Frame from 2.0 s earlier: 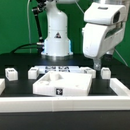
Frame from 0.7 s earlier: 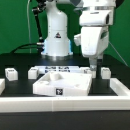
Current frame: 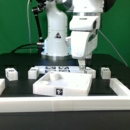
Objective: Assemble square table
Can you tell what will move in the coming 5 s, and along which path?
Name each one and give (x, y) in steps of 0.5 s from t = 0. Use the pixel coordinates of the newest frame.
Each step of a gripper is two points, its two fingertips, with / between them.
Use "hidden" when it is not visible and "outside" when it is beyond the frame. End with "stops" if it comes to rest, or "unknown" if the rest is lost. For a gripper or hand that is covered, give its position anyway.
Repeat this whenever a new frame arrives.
white square tabletop: (64, 84) (64, 84) (64, 84) (64, 84) (63, 84) (62, 84) (66, 86) (71, 86) (83, 89) (90, 90) (91, 90)
gripper: (83, 69)/(87, 64) (81, 70)/(86, 65) (75, 76)/(79, 71) (73, 80)/(77, 74) (73, 80)/(75, 76) (74, 78)/(74, 78) (74, 78)/(74, 78) (77, 79)/(77, 78) (83, 81)/(83, 80) (89, 82)/(89, 82) (90, 84)/(88, 80)

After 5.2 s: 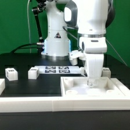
gripper: (90, 85)/(88, 79) (97, 75)/(98, 70) (102, 73)/(104, 68) (102, 71)/(113, 68) (103, 71)/(118, 68) (101, 71)/(119, 69) (99, 72)/(117, 70) (97, 70)/(114, 69) (97, 71)/(115, 69) (99, 72)/(116, 70) (98, 74)/(115, 72)

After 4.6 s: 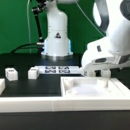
white table leg with markers: (106, 73) (106, 73) (106, 73) (106, 73) (105, 73) (105, 69) (106, 65) (104, 60) (104, 59) (105, 62) (105, 65)
gripper: (99, 73)/(116, 70) (98, 74)/(115, 72) (98, 75)/(115, 74) (100, 75)/(112, 74) (102, 75)/(109, 74) (103, 71)/(110, 70) (103, 66)/(111, 65) (100, 59)/(109, 58) (101, 59)/(110, 57) (102, 57)/(111, 56) (102, 59)/(112, 58)

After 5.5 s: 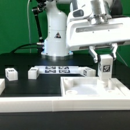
white table leg with markers: (105, 69) (105, 69) (107, 68) (110, 70) (113, 73) (115, 76) (116, 77) (117, 80) (117, 80) stops
gripper: (100, 59)/(111, 58) (102, 60)/(112, 59) (101, 59)/(111, 58) (115, 60)/(125, 60) (110, 63)/(120, 62) (110, 66)/(120, 65) (111, 70)/(121, 69) (112, 70)/(122, 69) (108, 71)/(125, 70) (106, 72)/(127, 70) (106, 66)/(128, 63)

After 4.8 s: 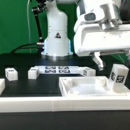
gripper: (105, 68)/(127, 66) (108, 67)/(129, 64) (110, 68)/outside (109, 70)/(129, 64) (105, 69)/(126, 64) (103, 71)/(124, 66) (107, 70)/(129, 66) (106, 72)/(128, 68) (112, 71)/(122, 69) (112, 71)/(123, 70) (111, 70)/(123, 71)

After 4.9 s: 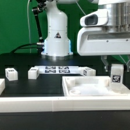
gripper: (111, 70)/(123, 70) (113, 70)/(123, 71) (115, 69)/(123, 72) (109, 70)/outside (106, 71)/outside (107, 72)/outside (108, 74)/(128, 69) (112, 73)/(123, 70) (111, 72)/(121, 71) (110, 71)/(122, 71) (111, 71)/(121, 72)

